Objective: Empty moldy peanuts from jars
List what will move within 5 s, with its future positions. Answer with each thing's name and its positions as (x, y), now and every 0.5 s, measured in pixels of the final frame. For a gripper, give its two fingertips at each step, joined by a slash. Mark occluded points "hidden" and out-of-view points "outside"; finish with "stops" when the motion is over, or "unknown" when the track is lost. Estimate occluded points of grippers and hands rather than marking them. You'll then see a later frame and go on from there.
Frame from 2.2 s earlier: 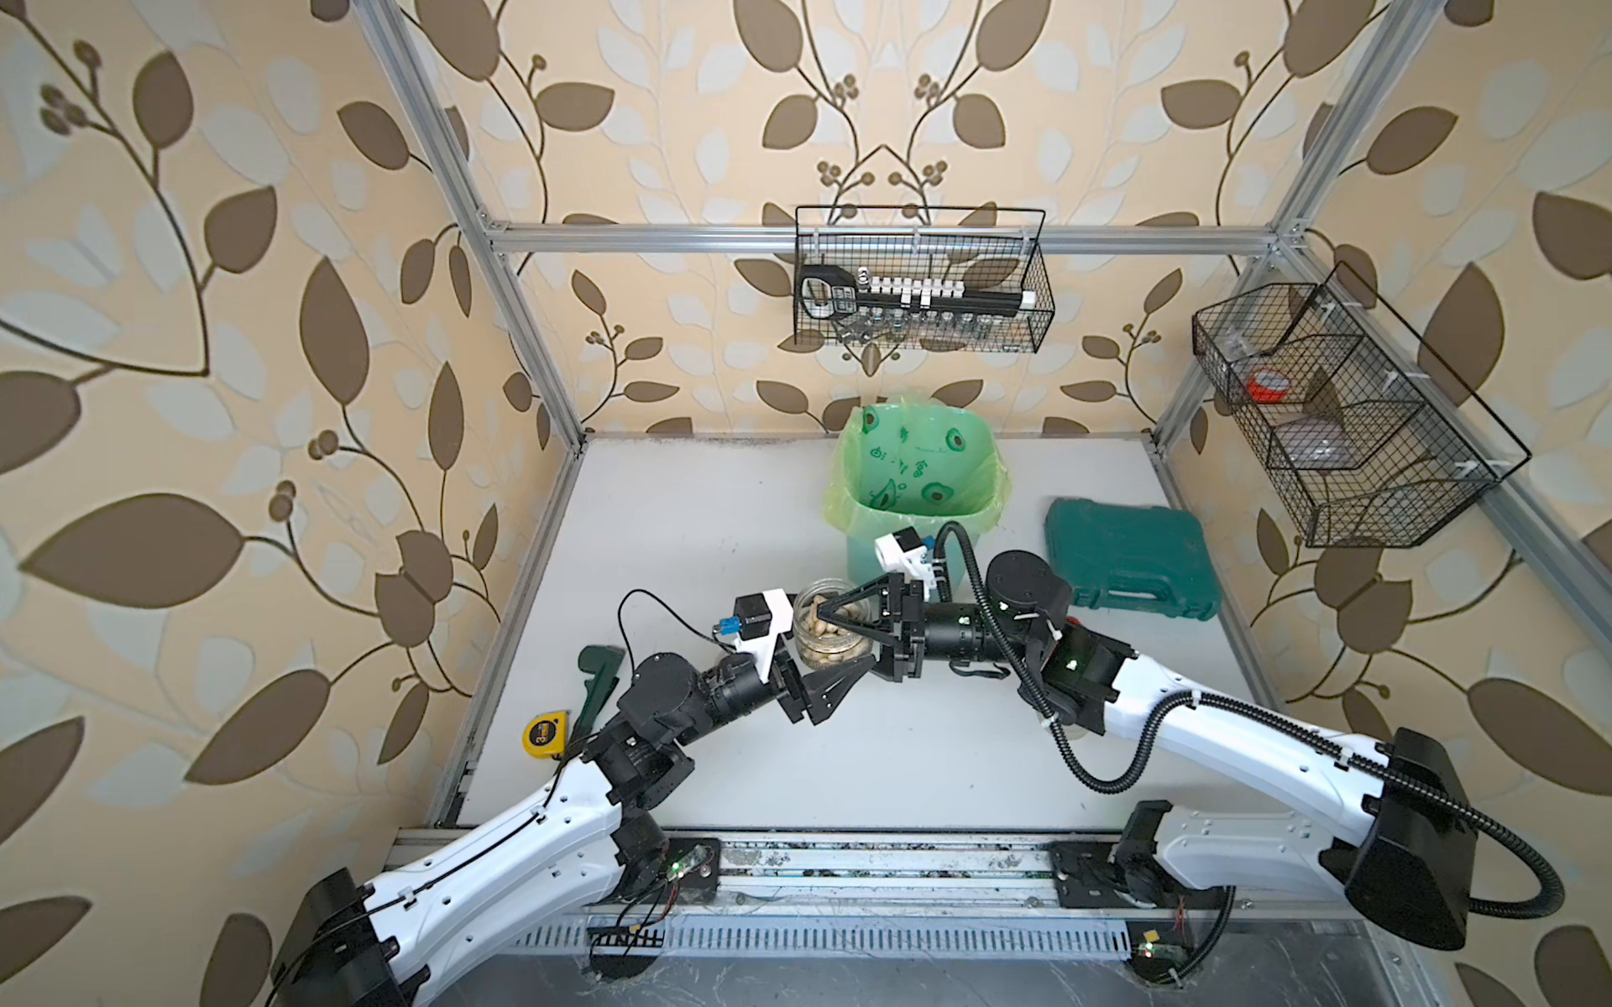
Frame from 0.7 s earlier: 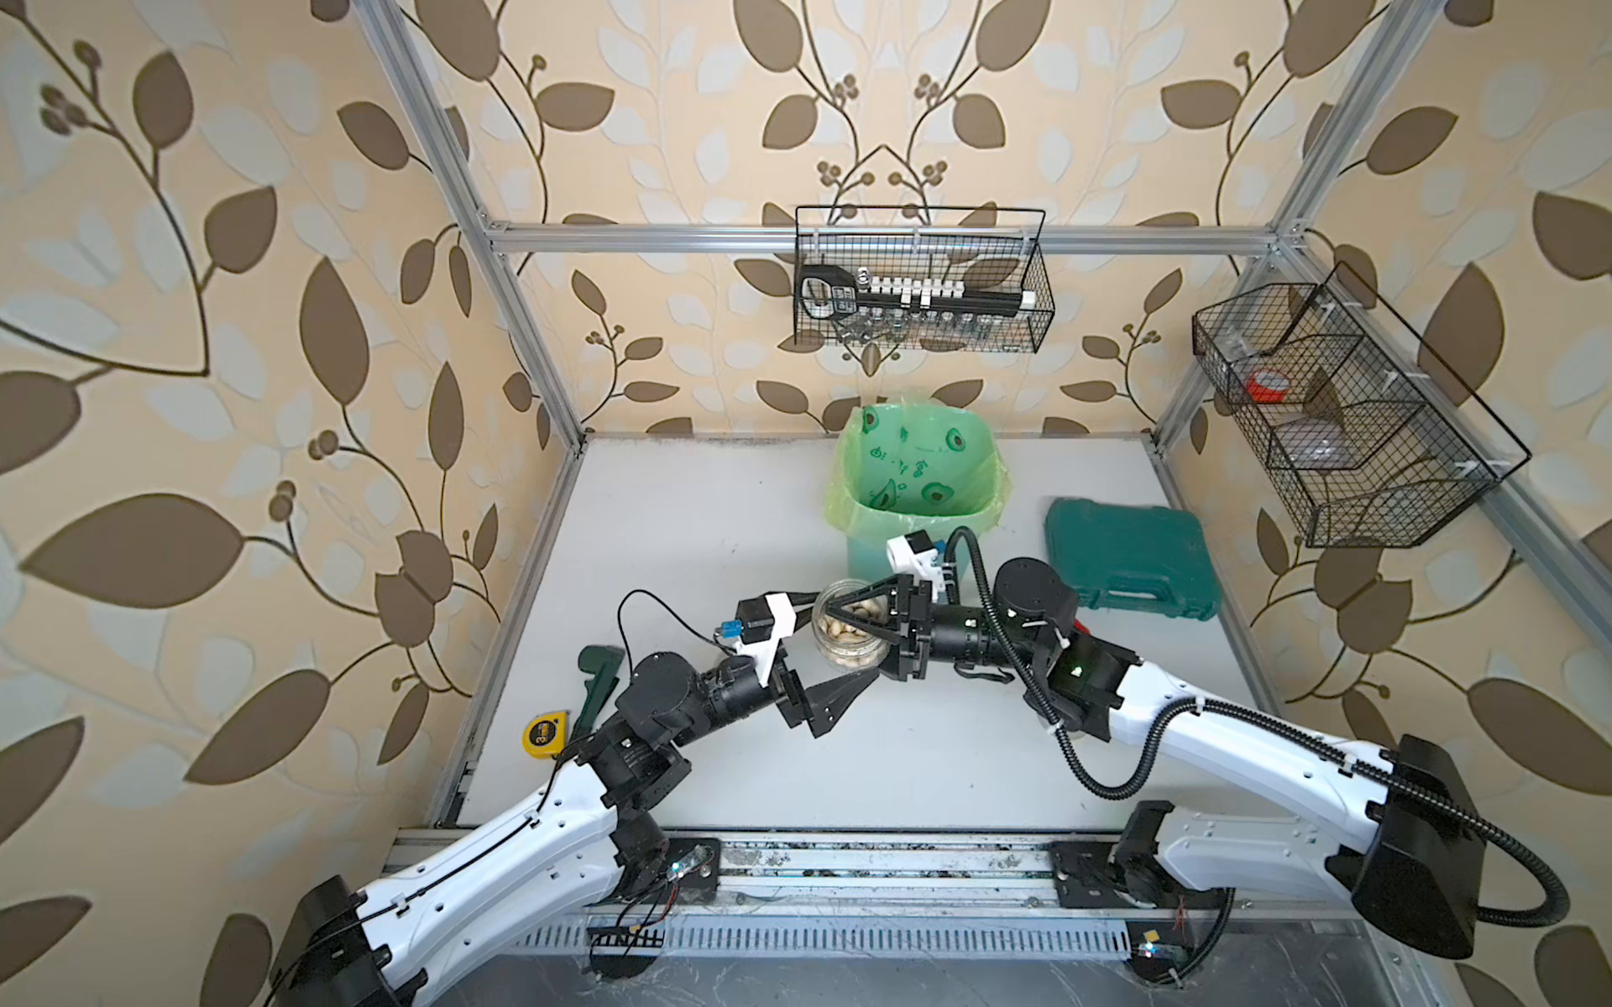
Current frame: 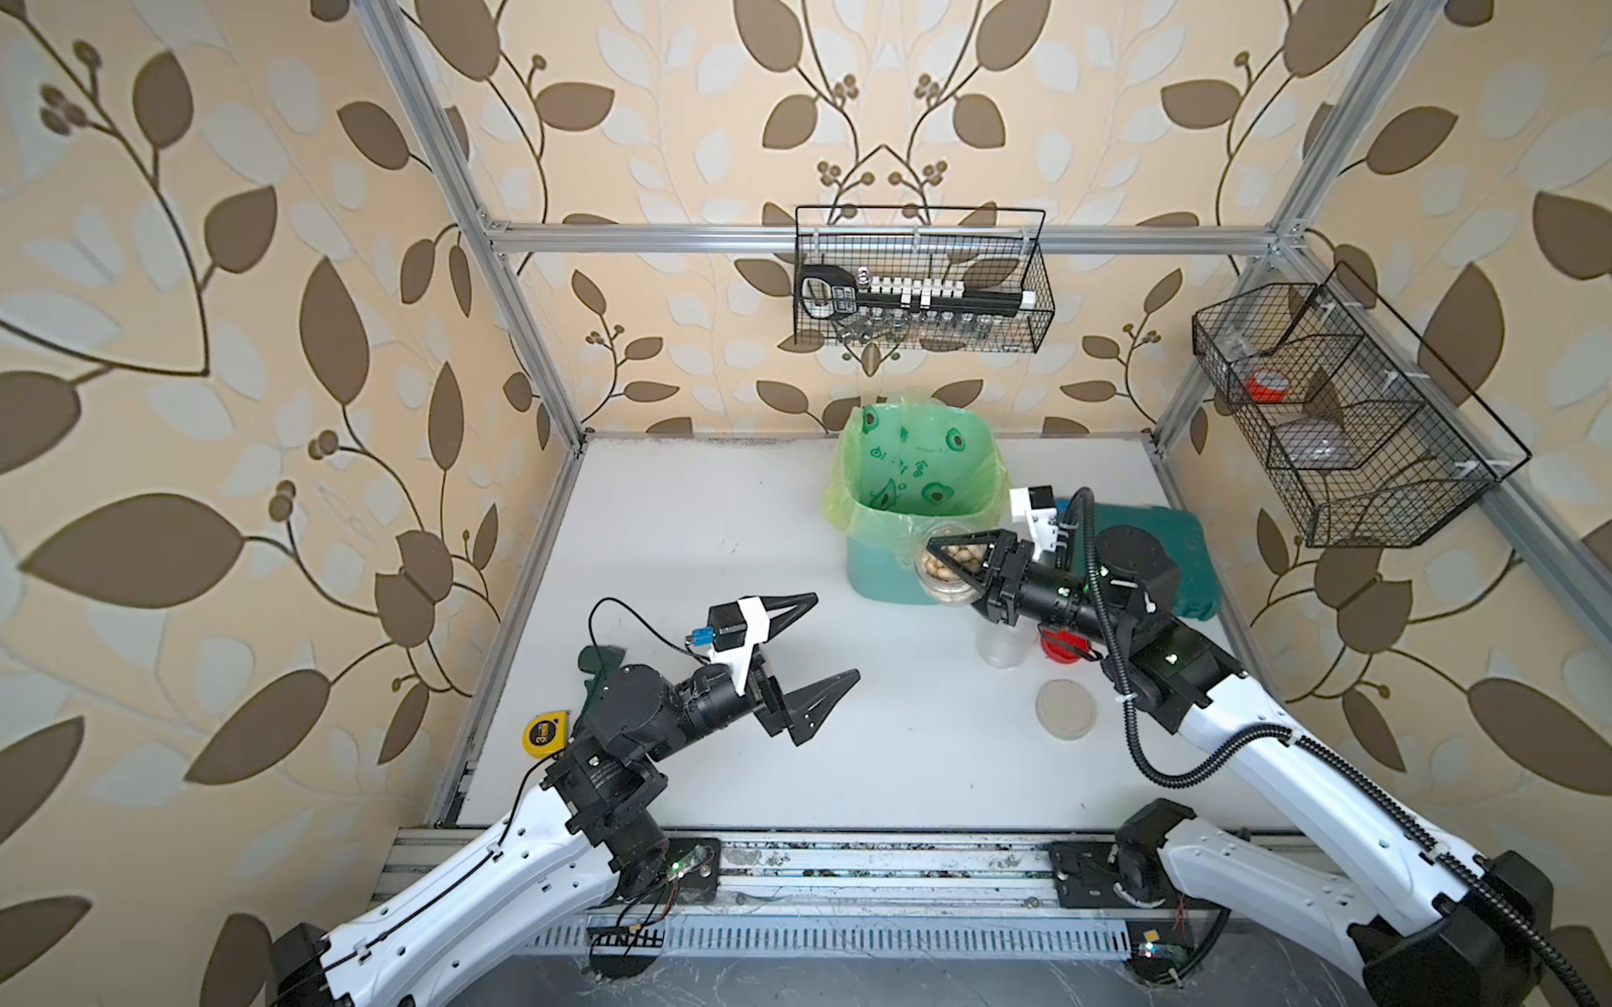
open clear glass jar: (950, 569) (970, 471) (957, 446) (947, 447) (932, 463) hidden hidden (985, 473) (957, 530) (912, 624) (893, 642)
robot's left gripper: (817, 599)/(857, 671) (778, 597)/(833, 639) (765, 594)/(823, 631) (768, 596)/(827, 632) (770, 597)/(829, 632) (772, 598)/(830, 633) (782, 598)/(839, 636) (818, 597)/(866, 650) (866, 598)/(902, 665) (894, 613)/(926, 688) (897, 608)/(929, 688)
robot's right gripper: (931, 545)/(938, 568) (949, 457)/(968, 472) (939, 435)/(971, 440) (935, 430)/(976, 427) (914, 444)/(961, 427) (915, 452)/(961, 428) (943, 429)/(989, 420) (960, 420)/(973, 433) (946, 549)/(944, 568) (892, 618)/(889, 635) (866, 642)/(864, 659)

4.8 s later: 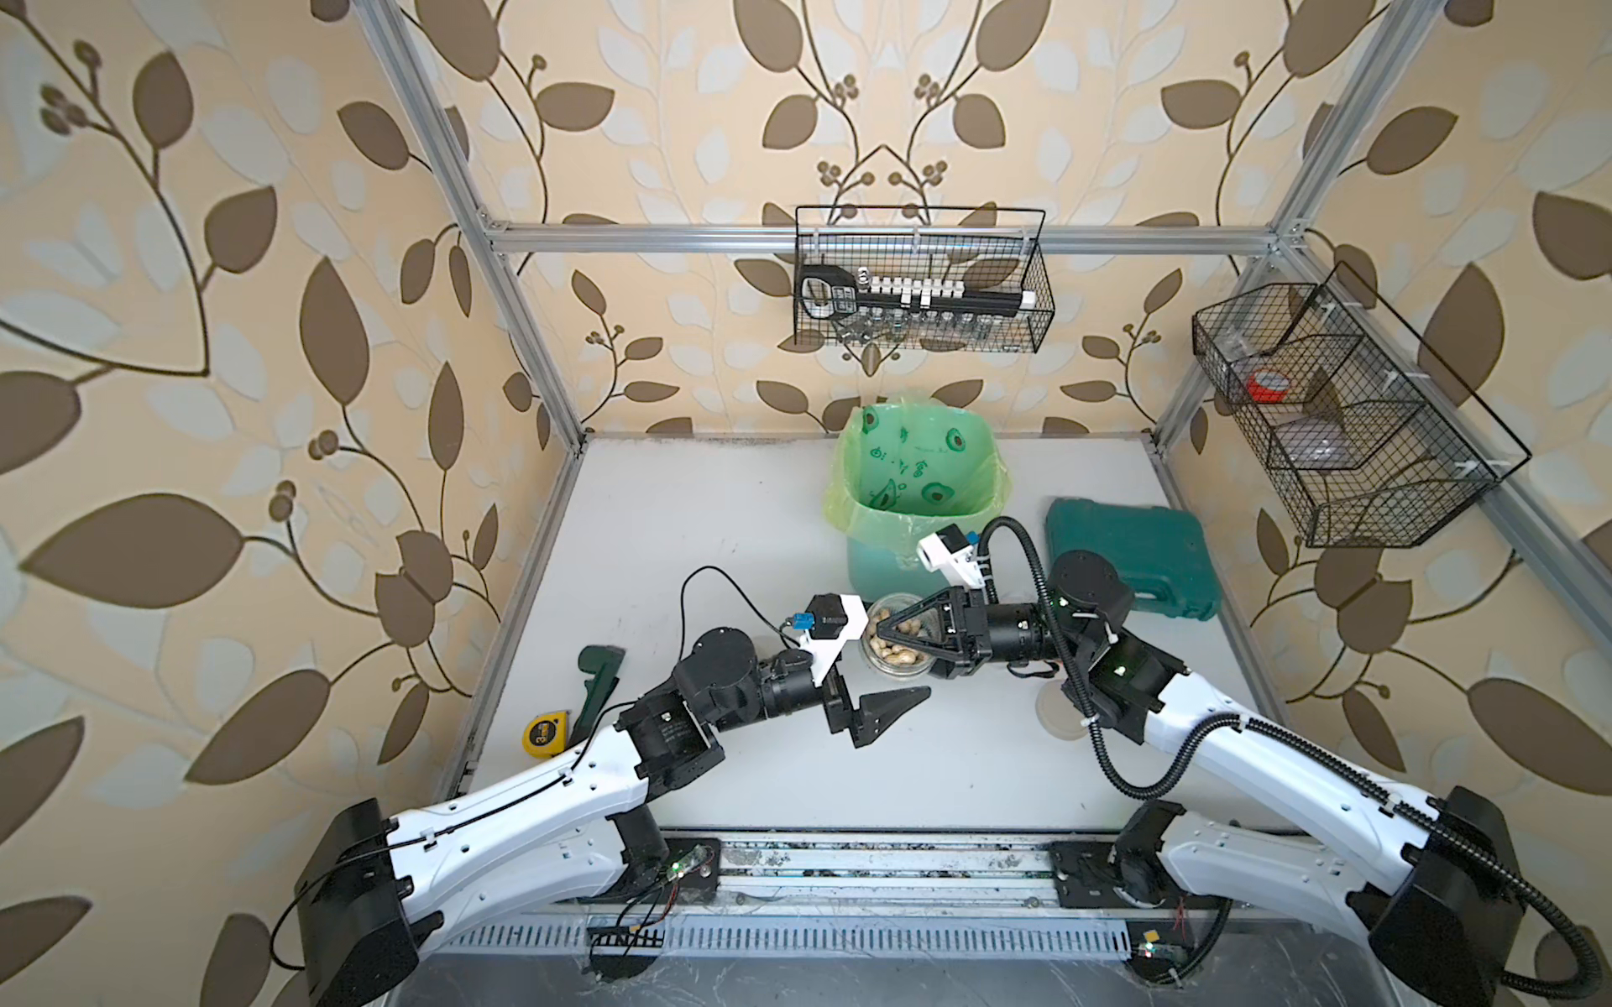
open clear glass jar: (897, 637) (886, 652) (875, 657) (874, 659) (875, 661) (880, 655) (905, 606) (944, 501) (969, 439) (952, 446) hidden
robot's left gripper: (896, 613)/(928, 691) (898, 614)/(924, 683) (891, 616)/(919, 685) (888, 617)/(915, 687) (889, 620)/(916, 689) (886, 615)/(917, 691) (874, 604)/(912, 683) (845, 610)/(887, 686) (801, 603)/(856, 663) (794, 599)/(853, 651) (791, 599)/(851, 650)
robot's right gripper: (878, 631)/(875, 647) (863, 643)/(864, 666) (869, 636)/(869, 660) (879, 629)/(878, 651) (877, 636)/(877, 656) (876, 634)/(878, 655) (910, 597)/(911, 618) (968, 469)/(973, 491) (968, 415)/(999, 425) (934, 428)/(982, 418) (917, 439)/(965, 415)

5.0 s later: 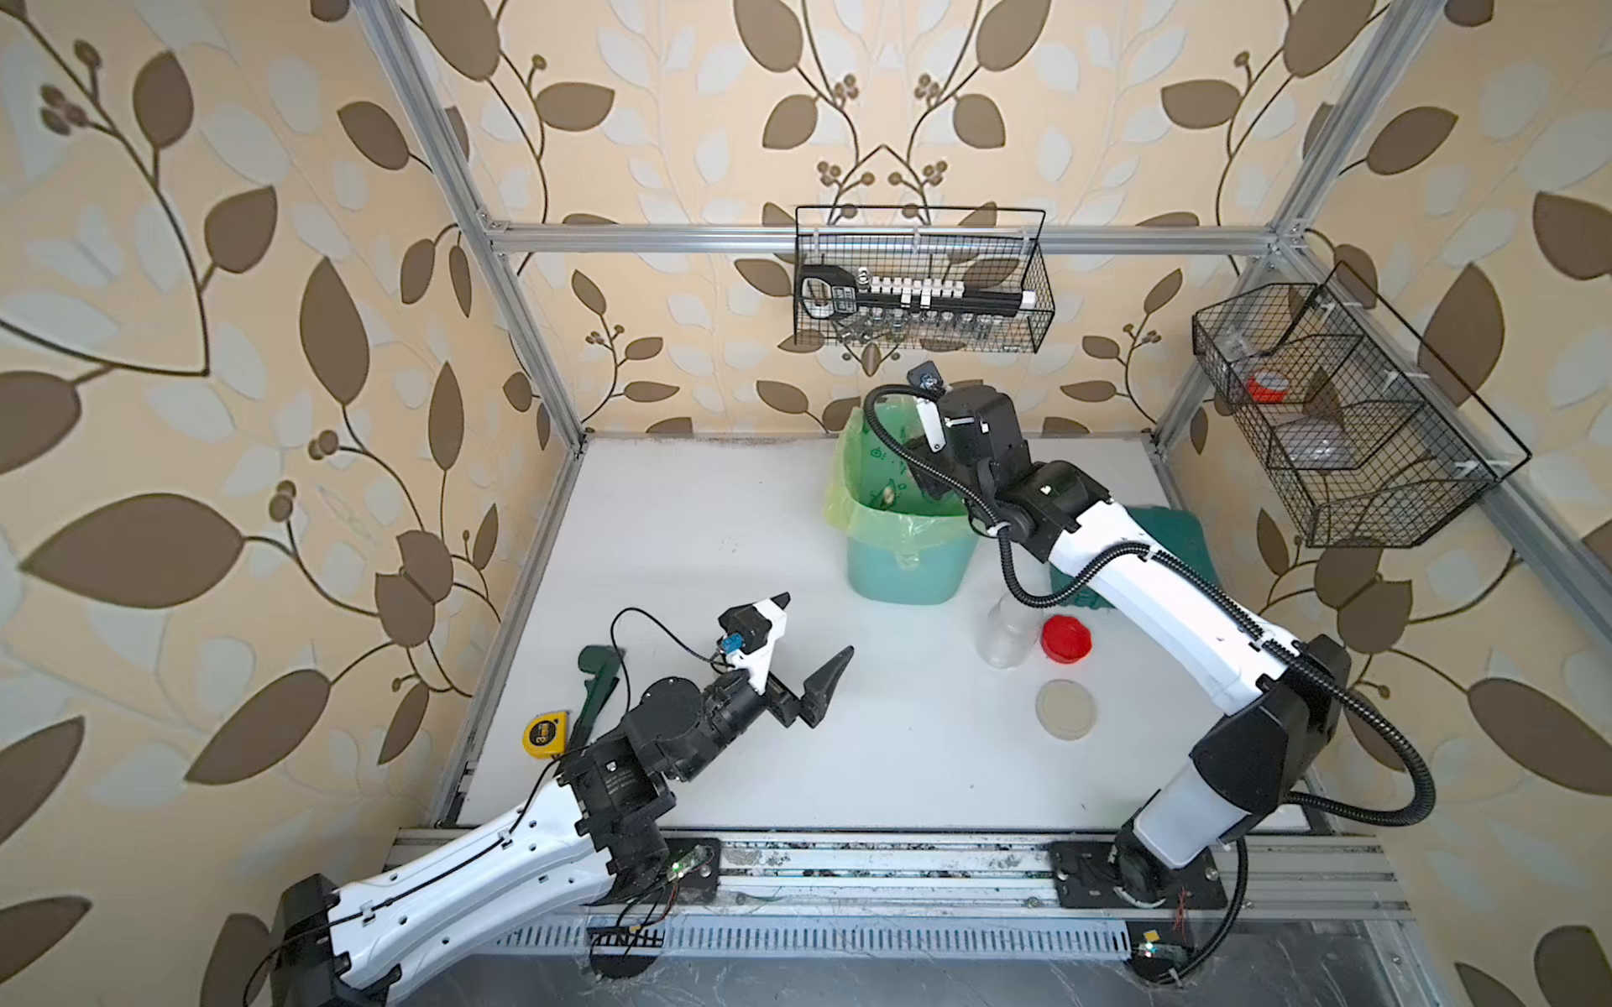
open clear glass jar: hidden hidden hidden hidden (1023, 415) (997, 426) (978, 429) hidden hidden hidden hidden
robot's left gripper: (791, 599)/(851, 650) (791, 599)/(851, 650) (791, 599)/(851, 650) (791, 599)/(851, 650) (791, 599)/(851, 650) (791, 600)/(851, 650) (796, 602)/(857, 646) (771, 593)/(837, 620) stops
robot's right gripper: (916, 440)/(964, 416) (922, 433)/(969, 403) (910, 438)/(950, 402) (912, 440)/(955, 408) (1021, 398)/(1062, 403) (1004, 401)/(1031, 413) (968, 418)/(1006, 421) (947, 417)/(998, 407) (903, 437)/(939, 400) (907, 425)/(934, 385) (1023, 452)/(1084, 439)

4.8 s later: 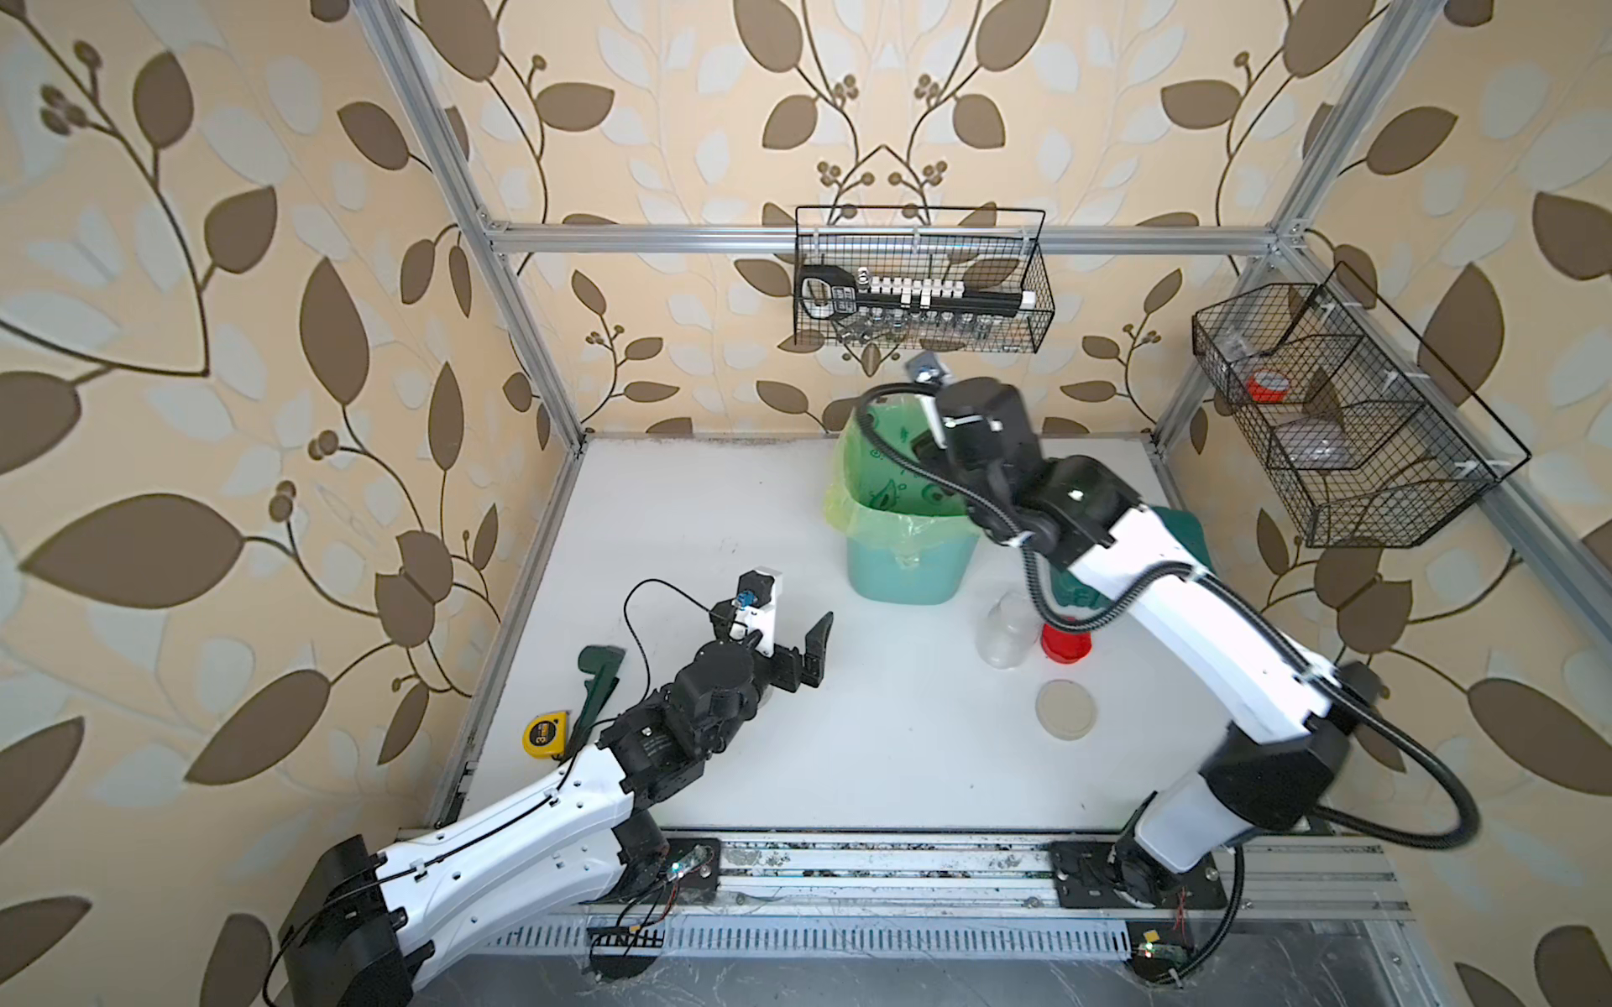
open clear glass jar: hidden (1012, 559) (987, 675) (982, 717) (981, 697) stops
robot's left gripper: (764, 594)/(830, 616) (763, 594)/(829, 616) (763, 594)/(829, 616) (793, 599)/(846, 626) (881, 655)/(918, 673) (912, 677)/(944, 690) (919, 672)/(951, 682) (921, 668)/(963, 685) (936, 683)/(967, 695) (951, 688)/(958, 691) (940, 680)/(945, 682)
robot's right gripper: (937, 430)/(988, 399) (1004, 544)/(1049, 537) (983, 662)/(1010, 661) (978, 701)/(1002, 710) (982, 680)/(1002, 687) (985, 679)/(1003, 685) (981, 684)/(1000, 690) (980, 686)/(1000, 693) (980, 684)/(1000, 691) (978, 687)/(999, 694) (980, 676)/(1011, 683)

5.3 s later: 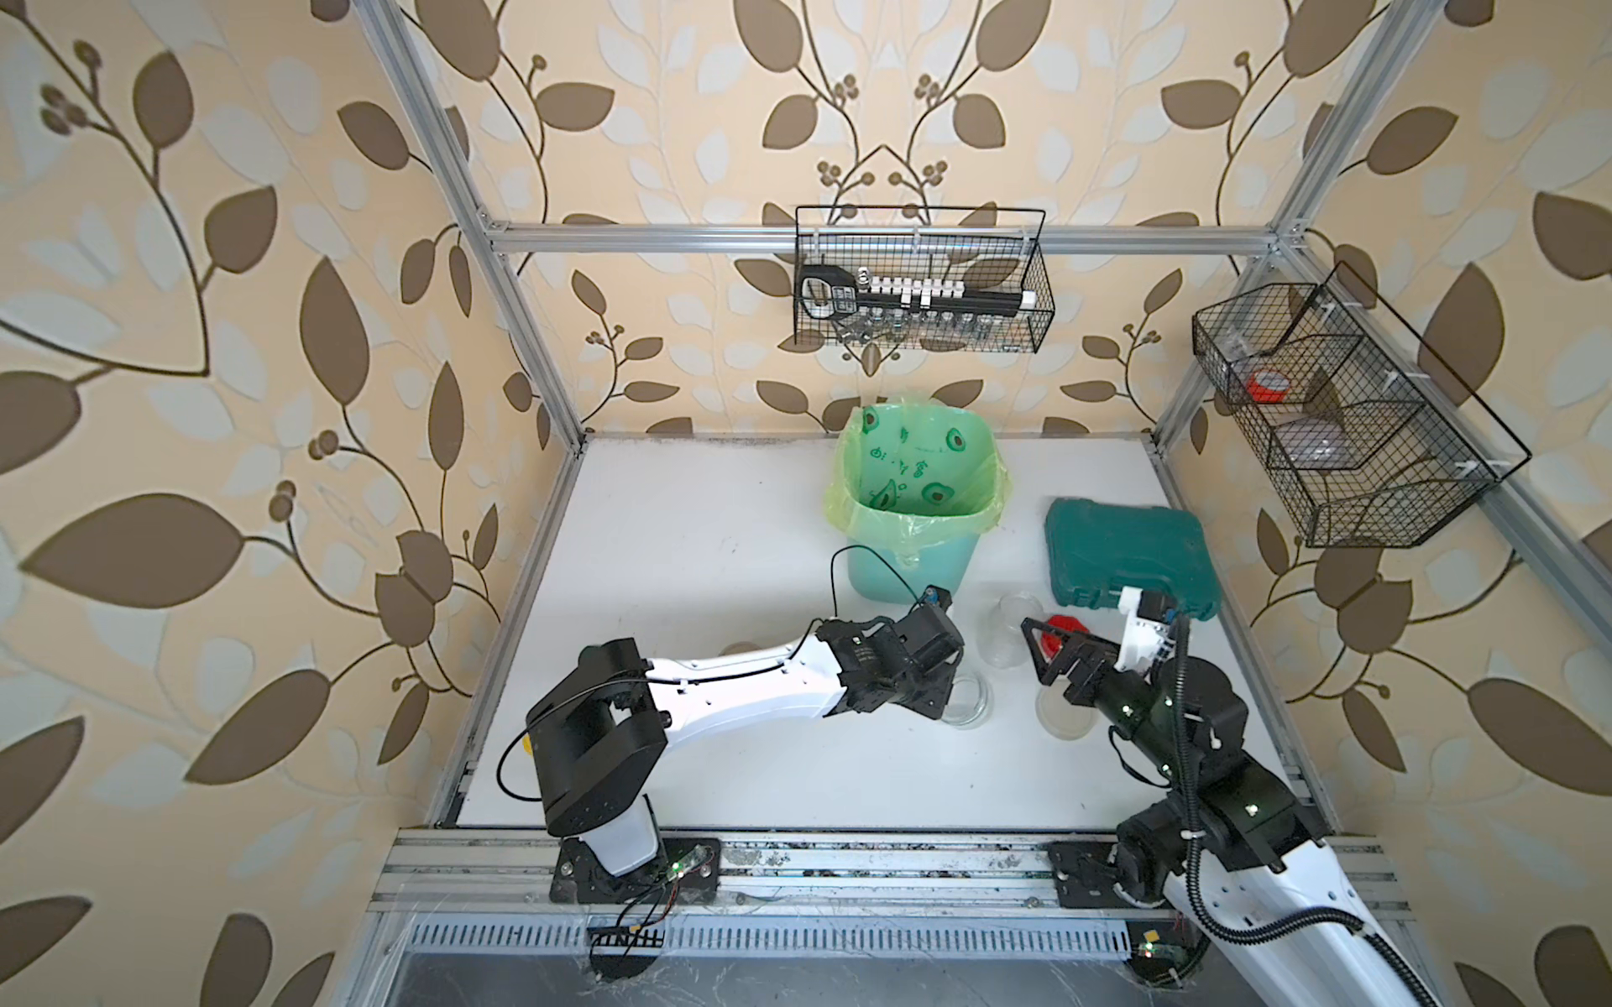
open clear glass jar: (960, 695) (992, 705) stops
peanut jar with beige lid: (748, 675) hidden hidden hidden hidden (748, 675) (780, 671) (833, 666) (844, 665) hidden hidden
robot's left gripper: (933, 682)/(937, 684) (966, 690)/(970, 692) (973, 691)/(977, 693) (962, 679)/(1004, 700) (793, 634)/(865, 652) (690, 674)/(757, 660) (746, 665)/(804, 649) (813, 674)/(871, 671) (745, 651)/(805, 651) (712, 666)/(775, 661) (708, 666)/(772, 660)
robot's right gripper: (1025, 623)/(1071, 634) (1083, 587)/(1148, 605) (1092, 592)/(1159, 610) (1085, 595)/(1151, 611) (1011, 617)/(1068, 615) (975, 648)/(1017, 630) (940, 671)/(981, 640) (909, 672)/(959, 645) (870, 670)/(924, 636) (819, 700)/(872, 660) (814, 677)/(870, 642)

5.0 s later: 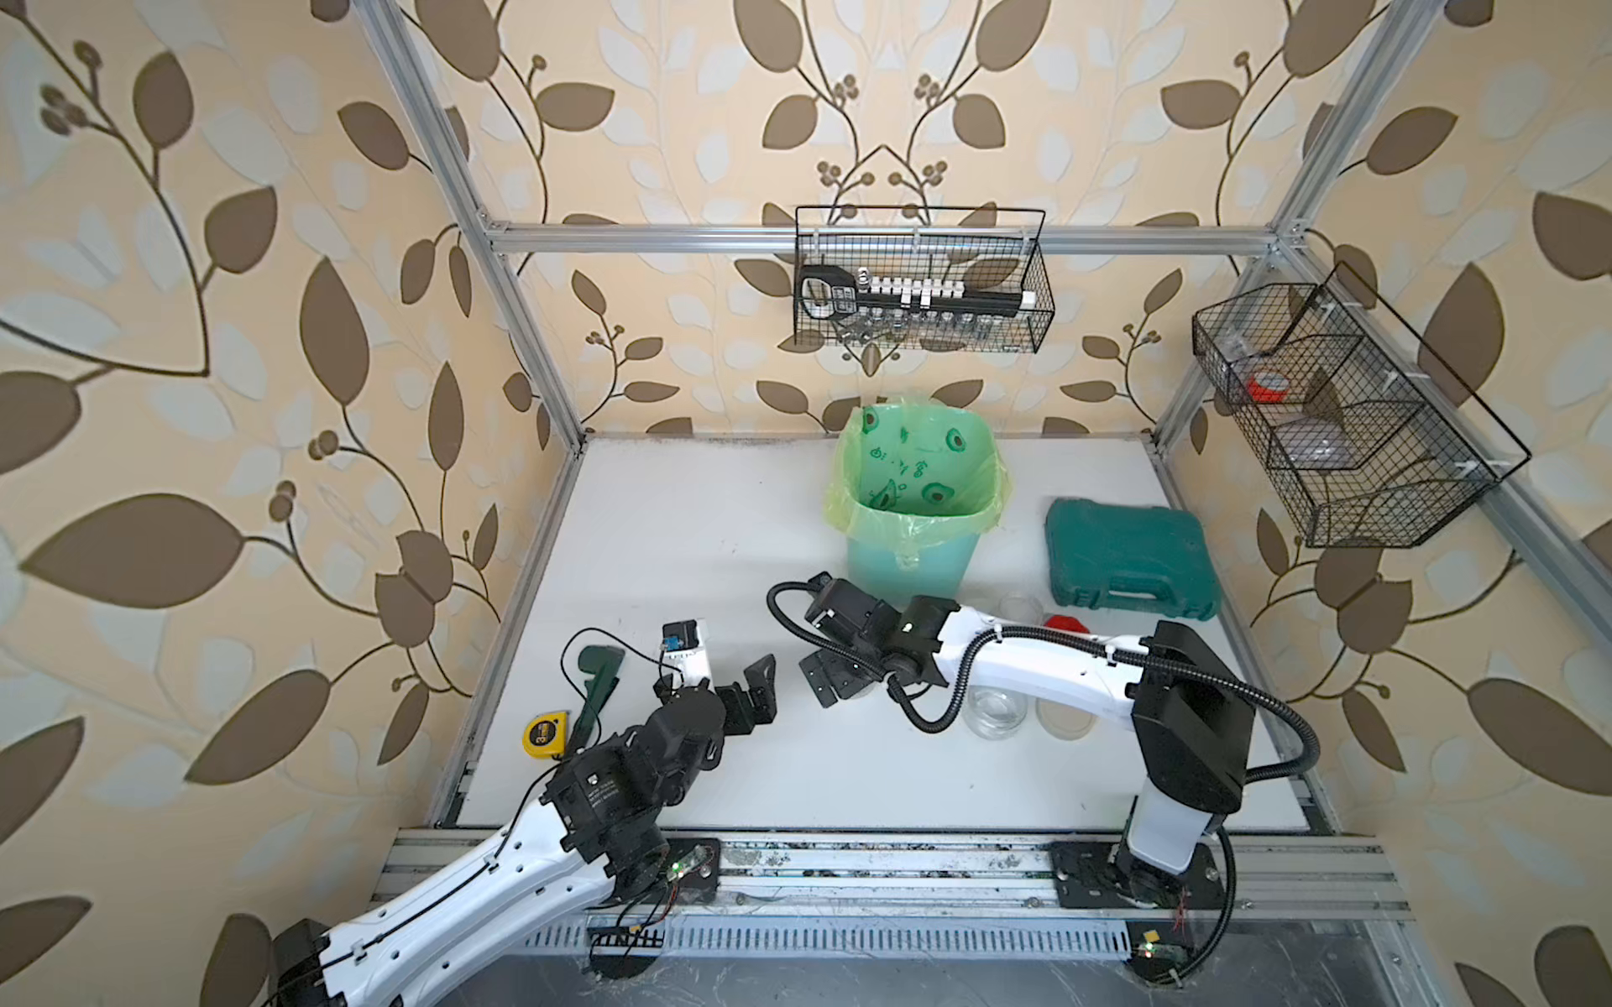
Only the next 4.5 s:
peanut jar with beige lid: hidden (851, 665) (854, 667) (854, 667) (867, 664) (880, 660) (885, 656) (872, 652) (860, 648) (850, 638)
robot's left gripper: (708, 666)/(771, 660) (709, 668)/(773, 663) (709, 668)/(773, 663) (711, 668)/(776, 666) (781, 658)/(835, 688) (850, 654)/(889, 709) (864, 649)/(900, 709) (872, 657)/(900, 708) (871, 638)/(903, 687) (844, 611)/(882, 657)
robot's right gripper: (814, 677)/(869, 642) (827, 660)/(884, 628) (823, 669)/(878, 639) (830, 670)/(872, 647) (864, 639)/(906, 620) (888, 634)/(923, 614) (872, 668)/(900, 642) (861, 678)/(888, 651) (854, 656)/(888, 620) (868, 631)/(899, 589)

